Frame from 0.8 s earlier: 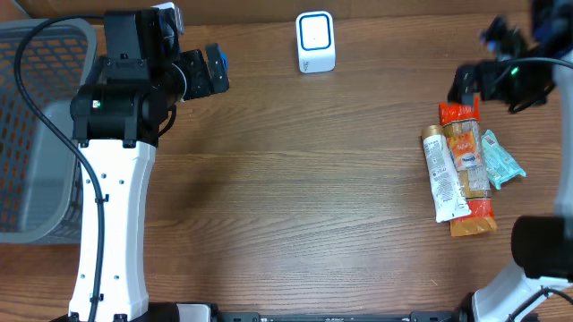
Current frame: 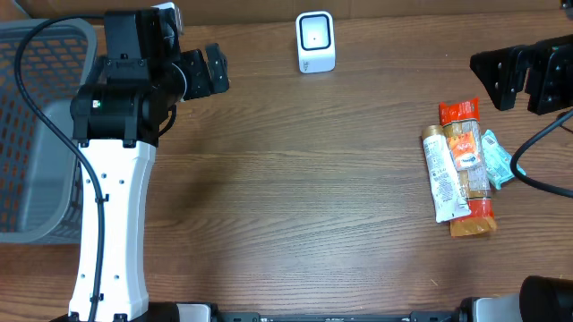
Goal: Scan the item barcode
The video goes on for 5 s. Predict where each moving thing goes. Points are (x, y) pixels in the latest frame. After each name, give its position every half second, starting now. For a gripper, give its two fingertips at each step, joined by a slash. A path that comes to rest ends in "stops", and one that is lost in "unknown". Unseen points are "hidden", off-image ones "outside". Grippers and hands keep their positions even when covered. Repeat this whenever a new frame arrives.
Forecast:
robot's left gripper: (171, 74)/(222, 62) (171, 74)/(222, 62) (171, 74)/(222, 62) (171, 74)/(222, 62) (171, 74)/(222, 62) (171, 74)/(222, 62) (157, 79)/(210, 69) (150, 121)/(206, 122) (178, 175)/(229, 182) (183, 186)/(231, 193) (183, 186)/(231, 193)
robot's right gripper: (473, 63)/(534, 48) (501, 40)/outside (446, 144)/(503, 134) (444, 170)/(491, 169) (440, 178)/(486, 179) stops

